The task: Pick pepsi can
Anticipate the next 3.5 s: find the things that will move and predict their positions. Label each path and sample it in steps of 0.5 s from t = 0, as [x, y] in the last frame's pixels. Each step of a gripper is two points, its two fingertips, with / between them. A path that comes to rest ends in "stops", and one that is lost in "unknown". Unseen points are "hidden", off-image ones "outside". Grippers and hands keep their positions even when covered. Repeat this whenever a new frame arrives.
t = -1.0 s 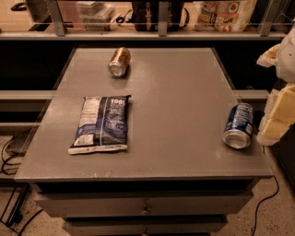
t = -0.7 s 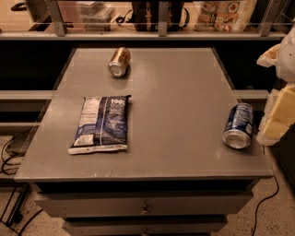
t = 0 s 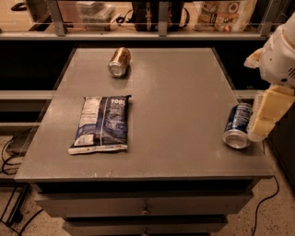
blue pepsi can: [239, 126] [239, 126] [239, 126] [238, 125] [238, 123] [238, 122] [239, 105] [240, 89]
robot gripper: [254, 137]/[246, 64] [250, 141]/[244, 75] [247, 147]/[246, 87] [243, 147]/[243, 97] [239, 146]/[240, 106] [238, 145]/[239, 112] [241, 129]/[240, 94] [244, 115]/[242, 77]

